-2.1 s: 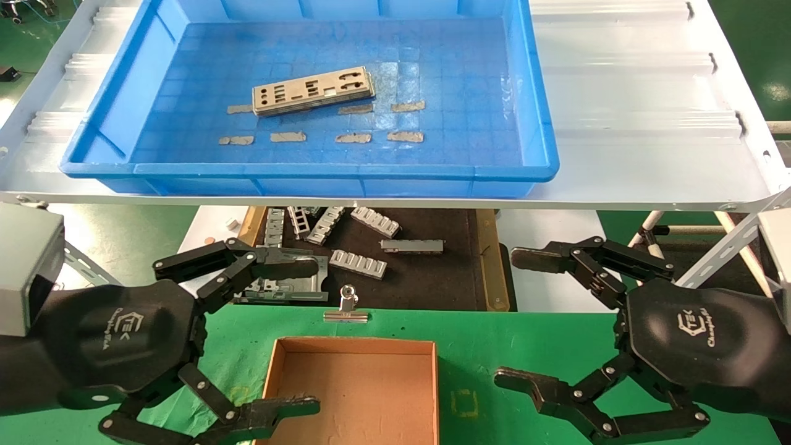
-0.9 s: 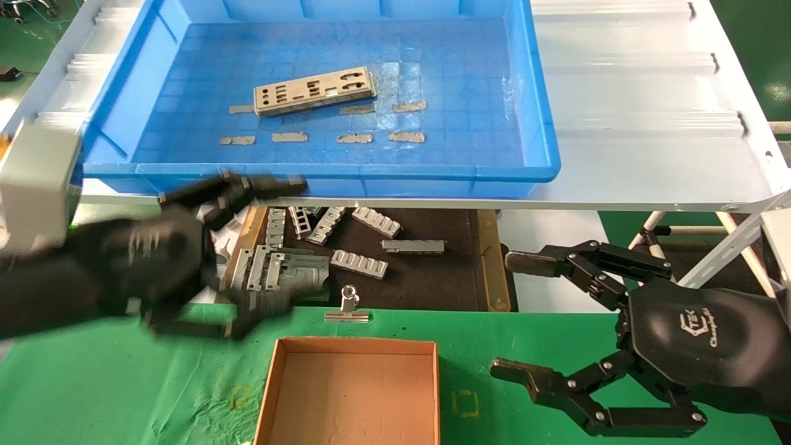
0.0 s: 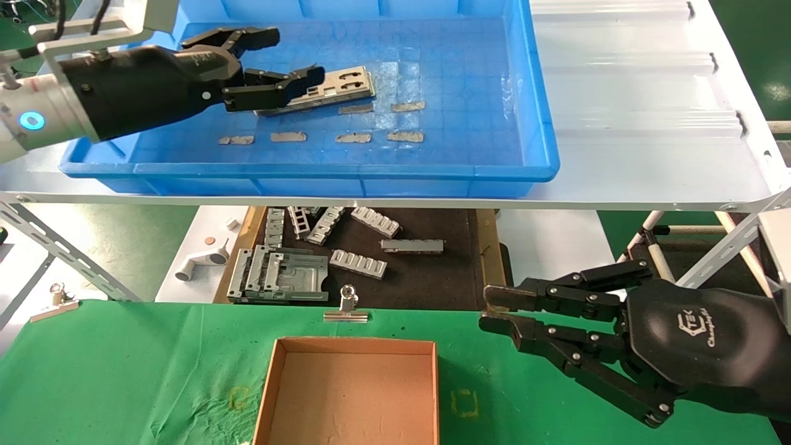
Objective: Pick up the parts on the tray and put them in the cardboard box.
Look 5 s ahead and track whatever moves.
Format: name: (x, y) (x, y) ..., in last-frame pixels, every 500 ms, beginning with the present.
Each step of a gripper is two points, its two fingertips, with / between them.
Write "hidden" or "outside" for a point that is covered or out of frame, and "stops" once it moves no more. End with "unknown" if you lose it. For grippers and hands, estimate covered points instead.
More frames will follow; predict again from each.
perforated metal I/O shield plate: (313, 90) (313, 90) (313, 90) (312, 90) (311, 86) (311, 81) (310, 69) (309, 55) (313, 91) (312, 206) (326, 347)
robot's left gripper: (315, 75)/(280, 37) (316, 92)/(283, 50) (321, 101)/(290, 58) (322, 108)/(295, 68) (319, 98)/(301, 73) (318, 91)/(307, 75) (316, 83)/(305, 67) (314, 68)/(303, 50) (314, 88)/(306, 62) (309, 205)/(308, 174) (330, 359)/(332, 332)
robot's right gripper: (507, 344)/(511, 308) (506, 329)/(507, 321) stops

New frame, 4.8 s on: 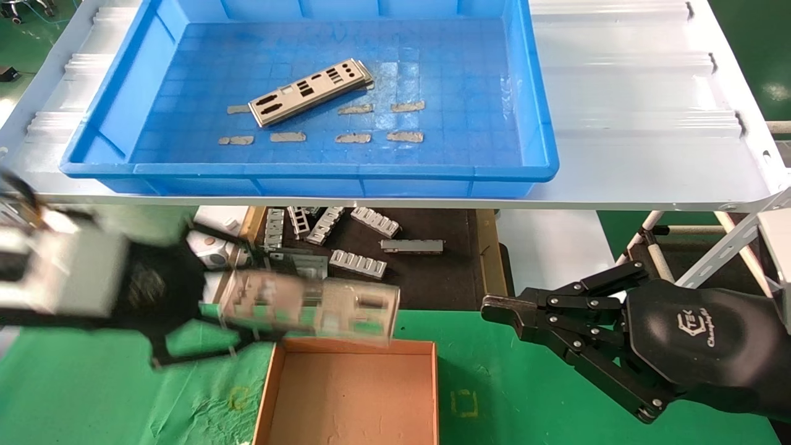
perforated metal I/O shield plate: (310, 307) (344, 389) (355, 393) stops
robot's left gripper: (316, 309)/(319, 280) (350, 397)/(351, 373) (360, 406)/(360, 383) (358, 404)/(359, 380) (357, 408)/(356, 368) (360, 403)/(355, 342) (363, 386)/(354, 316) (356, 374)/(347, 294) (333, 377)/(328, 280) (309, 392)/(312, 279) (312, 390)/(313, 279)
robot's right gripper: (506, 328)/(507, 322) (506, 328)/(507, 322) (506, 328)/(507, 322) (506, 328)/(507, 322) (506, 328)/(507, 322) (506, 329)/(507, 322) (507, 342)/(510, 310) (513, 371)/(521, 289) (524, 395)/(534, 276) (528, 401)/(537, 273) (528, 401)/(537, 273)

